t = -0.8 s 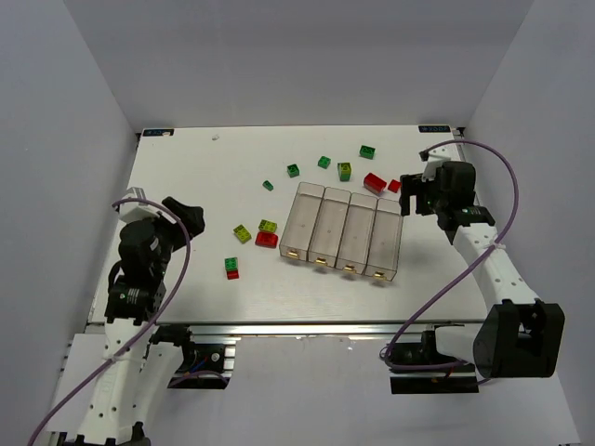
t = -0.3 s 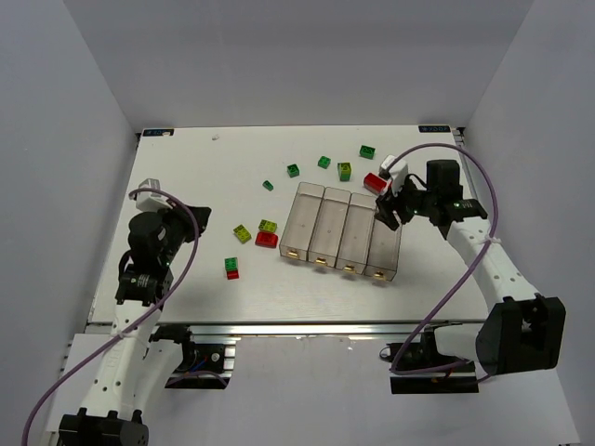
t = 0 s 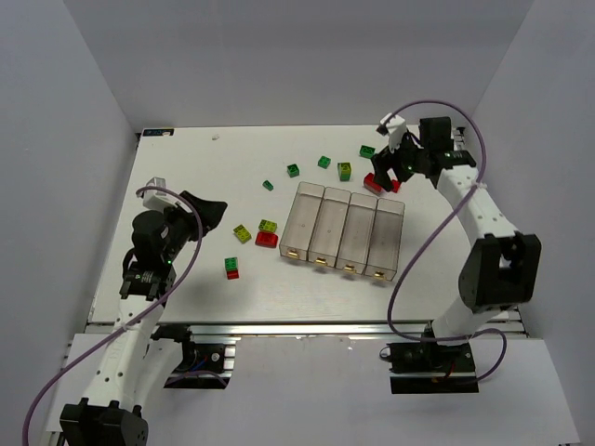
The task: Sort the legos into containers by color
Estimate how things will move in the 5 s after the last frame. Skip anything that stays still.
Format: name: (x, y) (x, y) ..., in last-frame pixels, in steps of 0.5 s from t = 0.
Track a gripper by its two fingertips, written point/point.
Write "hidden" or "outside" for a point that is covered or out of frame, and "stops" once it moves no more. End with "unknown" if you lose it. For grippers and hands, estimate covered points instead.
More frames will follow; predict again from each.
large red lego brick: (375, 183) (375, 183) (360, 183) (345, 183) (331, 183) (318, 190) (314, 193) (313, 196) (314, 199) (322, 194) (336, 186)
purple lego brick: (373, 188) (373, 188) (357, 187) (342, 186) (326, 186) (312, 192) (308, 194) (307, 197) (309, 202) (307, 204) (301, 201)
robot's left gripper: (210, 212)/(225, 203) (213, 216)/(228, 206) (214, 220)/(229, 209) (215, 221)/(230, 210) (257, 212)/(269, 207) (297, 192)/(309, 194) (303, 192)/(313, 195) (309, 193)/(312, 195) (309, 195)/(313, 197) (309, 198)/(313, 200) (304, 199)/(308, 202)
robot's right gripper: (374, 181)/(393, 163) (369, 181)/(385, 168) (370, 187)/(383, 175) (374, 188)/(379, 182) (360, 162)/(365, 157) (325, 191)/(323, 188) (311, 201)/(308, 197) (310, 204)/(306, 199) (312, 200)/(306, 193) (312, 200)/(310, 196) (323, 189)/(321, 185)

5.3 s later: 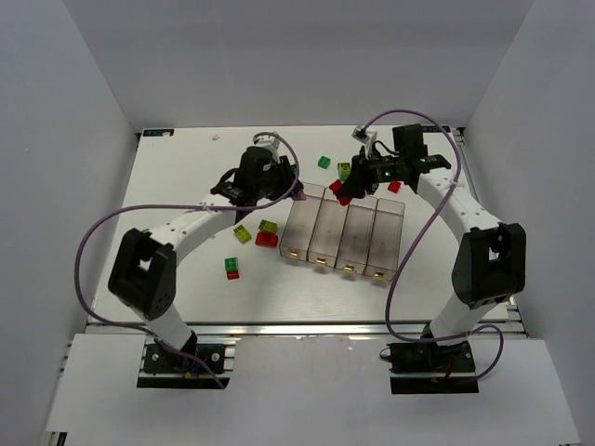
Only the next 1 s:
large red lego brick: (340, 192) (343, 202) (332, 212)
purple lego brick: (298, 194) (299, 211) (300, 216)
robot's left gripper: (292, 187)/(302, 186) (294, 203)/(308, 202) (285, 199)/(303, 198)
robot's right gripper: (336, 193)/(340, 188) (340, 202)/(345, 198) (327, 215)/(333, 211)

